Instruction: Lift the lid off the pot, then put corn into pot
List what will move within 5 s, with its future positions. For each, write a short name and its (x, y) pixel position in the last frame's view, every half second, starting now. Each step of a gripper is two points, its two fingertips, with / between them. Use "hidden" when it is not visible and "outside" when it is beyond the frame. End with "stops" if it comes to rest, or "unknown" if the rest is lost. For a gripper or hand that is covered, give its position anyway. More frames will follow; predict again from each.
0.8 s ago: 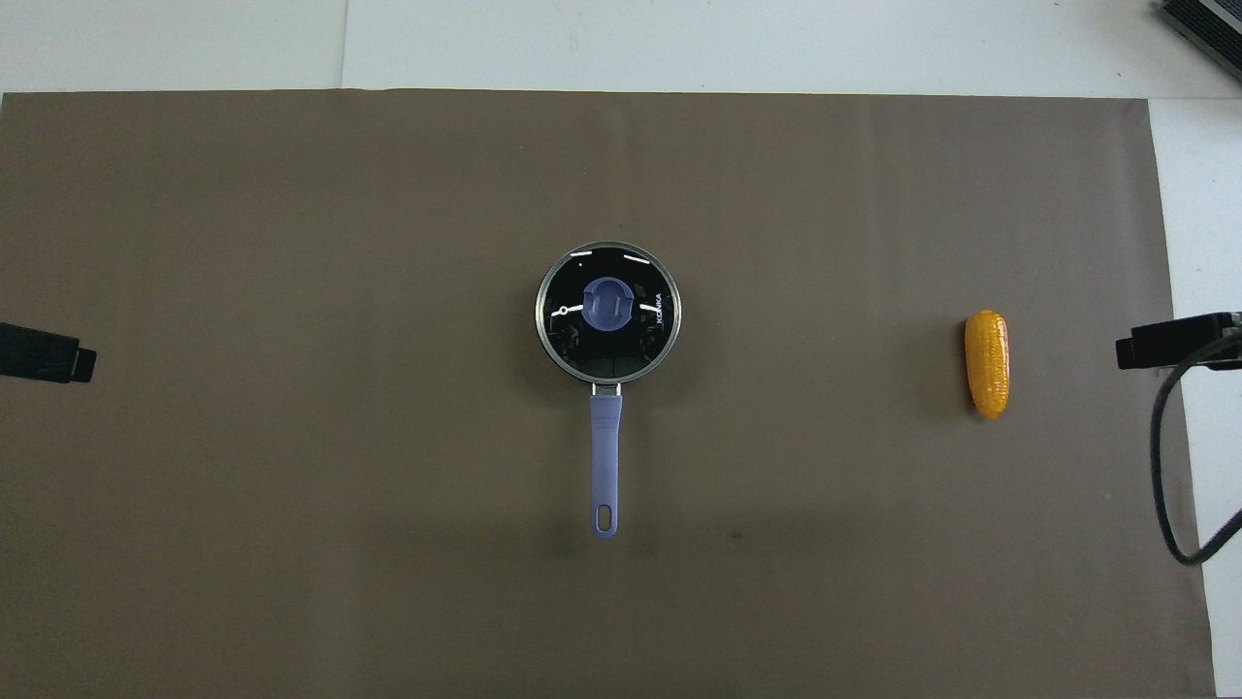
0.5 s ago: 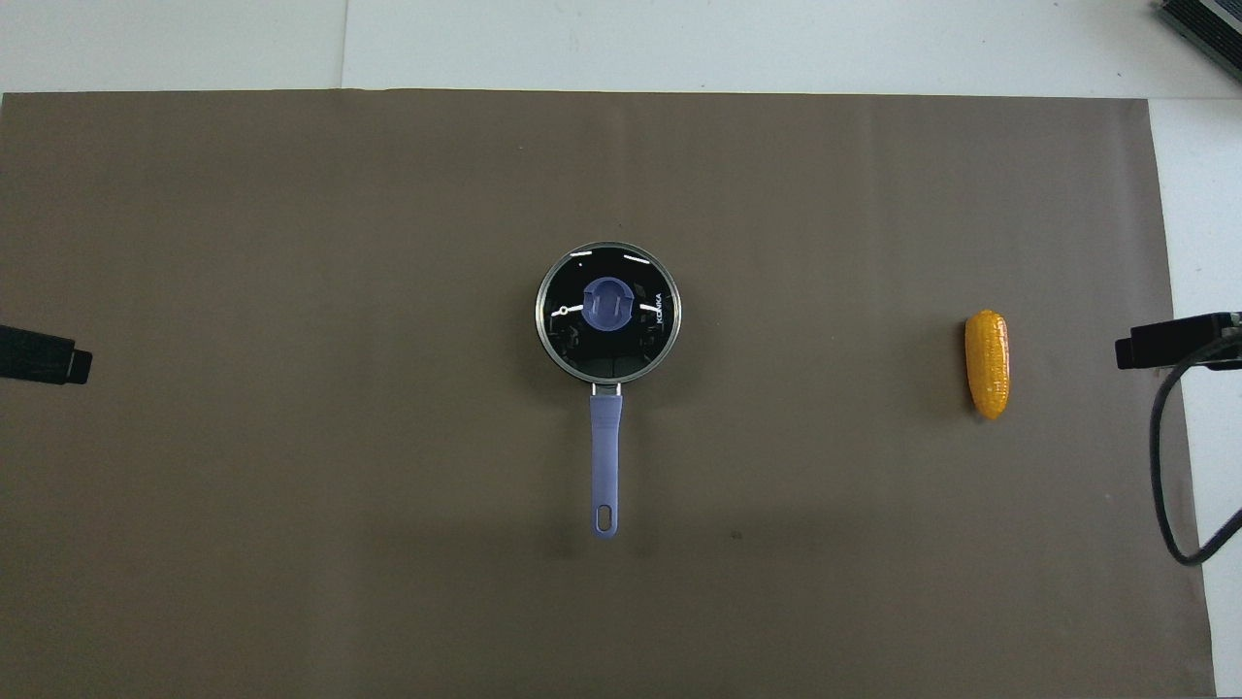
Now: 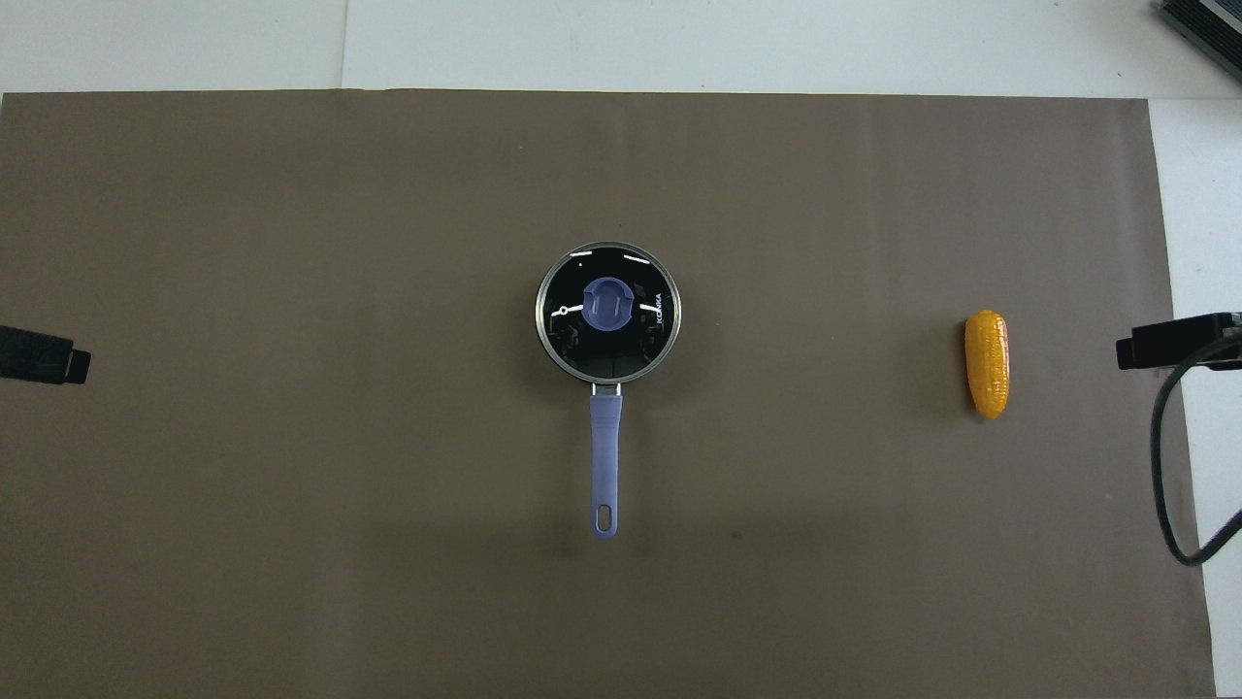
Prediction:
glass lid with blue knob: (609, 313) (609, 313) (609, 313) (609, 313) (609, 313) (609, 313) (609, 313) (609, 313) (606, 310) (573, 301) (491, 293)
yellow corn cob: (988, 363) (988, 363) (988, 363) (988, 363) (986, 364) (984, 365) (984, 368) (991, 368) (989, 341) (956, 309) (924, 297)
robot's left gripper: (78, 368)/outside (137, 344)/(12, 321) (299, 305)/(185, 287) (475, 290)/(378, 279) (587, 292)/(501, 284) (641, 289)/(563, 285) (640, 303)/(565, 296) (638, 313)/(574, 305) (619, 307)/(577, 299) (604, 300)/(558, 292) (472, 288)/(427, 279)
robot's right gripper: outside/(1131, 357) (1202, 329)/(1094, 332) (1093, 290)/(1004, 292) (1046, 302)/(969, 301) (1011, 315)/(942, 314) (1010, 337)/(943, 334) (1007, 346)/(953, 355) (995, 337)/(966, 342) (974, 280)/(941, 280) (928, 262)/(894, 262) (918, 261)/(882, 261)

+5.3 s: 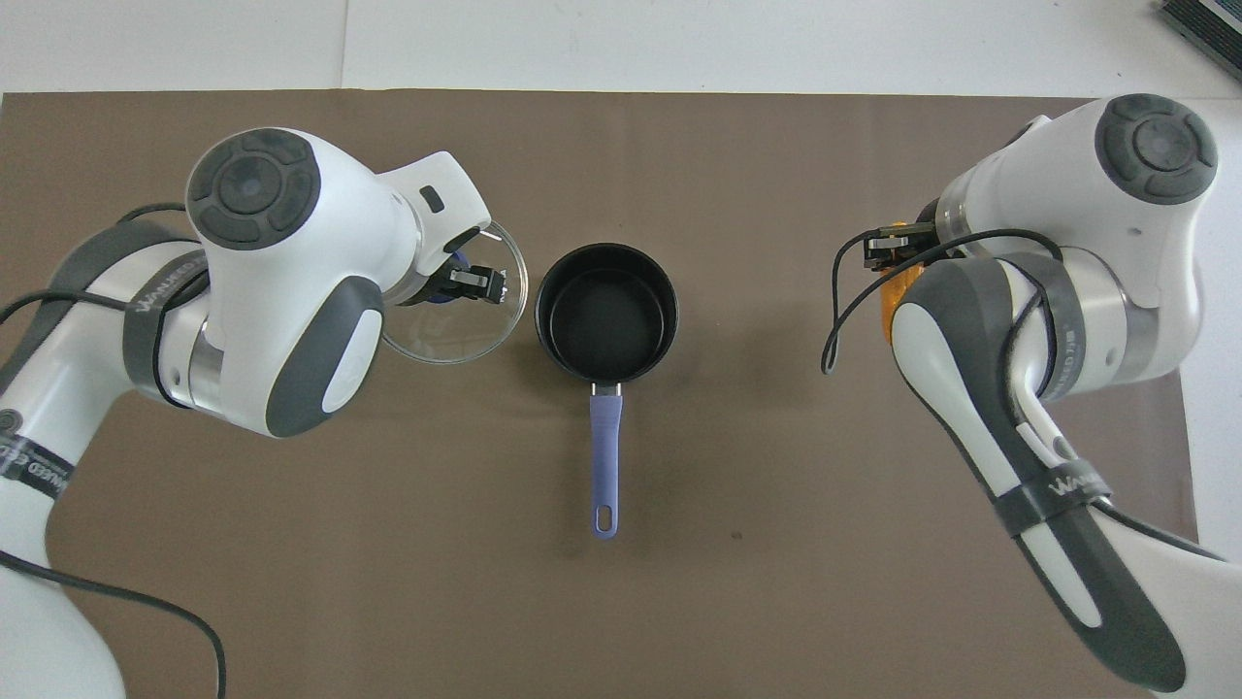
glass lid with blue knob: (452, 291) (281, 291) (256, 301) stops
yellow corn cob: (906, 293) (661, 297) (609, 319) stops
robot's left gripper: (387, 289)/(347, 280) (290, 294)/(253, 285) (271, 303)/(237, 295) (272, 308)/(240, 303) (278, 303)/(220, 295) (224, 273)/(154, 256) (151, 282)/(57, 259) (40, 312)/outside (37, 329)/outside (23, 336)/outside (25, 343)/outside
robot's right gripper: (831, 248)/(795, 247) (685, 241)/(650, 236) (622, 267)/(589, 263) (620, 272)/(588, 269) (637, 273)/(570, 265) (661, 240)/(584, 229) (838, 218)/(748, 211) (1022, 228)/(921, 225) (1173, 288)/(1053, 277) (1183, 316)/(1068, 319) (1210, 346)/(1094, 349)

